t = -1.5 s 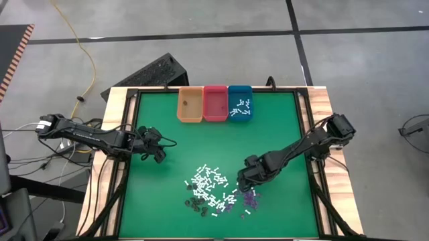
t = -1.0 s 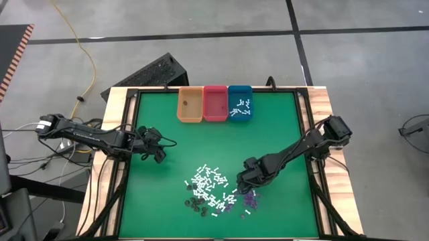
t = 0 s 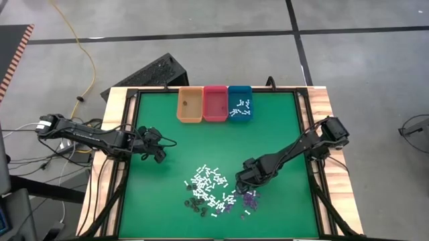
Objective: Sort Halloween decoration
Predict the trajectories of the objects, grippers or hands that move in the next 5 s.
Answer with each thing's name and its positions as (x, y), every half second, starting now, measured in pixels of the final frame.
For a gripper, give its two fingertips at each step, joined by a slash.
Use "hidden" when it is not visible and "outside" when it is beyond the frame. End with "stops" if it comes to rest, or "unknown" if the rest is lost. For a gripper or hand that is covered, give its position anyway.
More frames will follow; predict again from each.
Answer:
robot's right gripper: (254, 186)/(254, 186) (248, 168)/(248, 168) (238, 120)/(238, 120) (247, 98)/(248, 98) (247, 98)/(250, 97) (232, 106)/(235, 105) (214, 126)/(213, 123) (231, 180)/(226, 175) (264, 229)/(258, 225) outside outside

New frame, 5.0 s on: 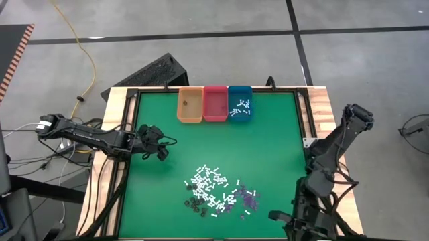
robot's right gripper: outside outside (238, 192)/(237, 187) (234, 183)/(236, 180) (243, 198)/(246, 196) (250, 200)/(252, 197) (253, 194)/(255, 191) (235, 183)/(236, 179) (237, 185)/(234, 177) stops

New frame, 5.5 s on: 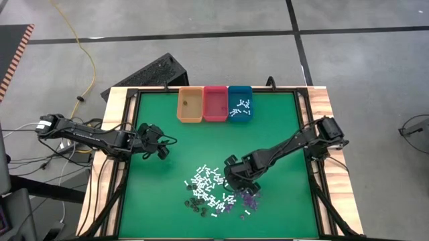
robot's right gripper: (238, 184)/(233, 178) (239, 185)/(234, 180) (240, 187)/(235, 182) (239, 185)/(237, 183) (238, 184)/(237, 183) (233, 176)/(232, 175) (231, 166)/(231, 164) (219, 162)/(217, 154) (205, 152)/(204, 144) (198, 143)/(197, 135) (191, 138)/(191, 130)

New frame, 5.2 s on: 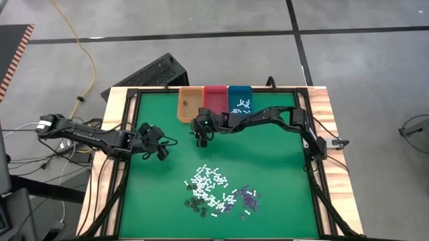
pink plastic bin: (215, 103) (215, 103) (216, 106) (216, 109) (215, 112) (214, 114) (214, 109) (215, 105) stops
robot's right gripper: (190, 133)/(190, 126) (191, 136)/(191, 129) (196, 137)/(198, 130) (201, 146)/(202, 139) (200, 145)/(201, 137) (212, 121)/(214, 113) (214, 110)/(216, 102) (212, 116)/(213, 108) (197, 138)/(196, 131) stops

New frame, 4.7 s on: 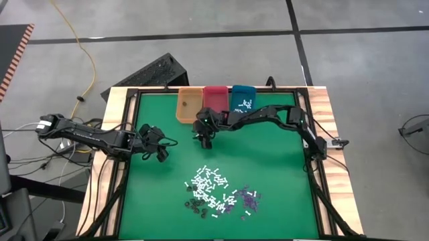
small white bone: (216, 169) (216, 169) hidden hidden hidden hidden hidden hidden hidden (245, 103) (246, 105)
robot's right gripper: (193, 139)/(193, 133) (189, 138)/(189, 131) (215, 164)/(214, 157) (218, 174)/(217, 166) (217, 176)/(215, 169) (216, 171)/(215, 168) (217, 169)/(217, 169) (220, 156)/(220, 156) (239, 109)/(239, 108) (244, 99)/(245, 99) (245, 102)/(246, 99)

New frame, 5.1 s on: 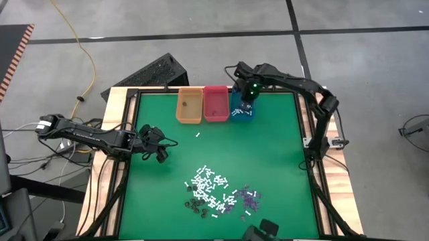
robot's right gripper: (244, 104)/(246, 101) (235, 132)/(236, 128) (215, 160)/(216, 155) (213, 168)/(214, 162) (211, 175)/(211, 169) (211, 176)/(212, 170) (213, 174)/(213, 171) (214, 170)/(214, 170) (222, 153)/(222, 153) (242, 111)/(242, 111) (247, 95)/(248, 94)

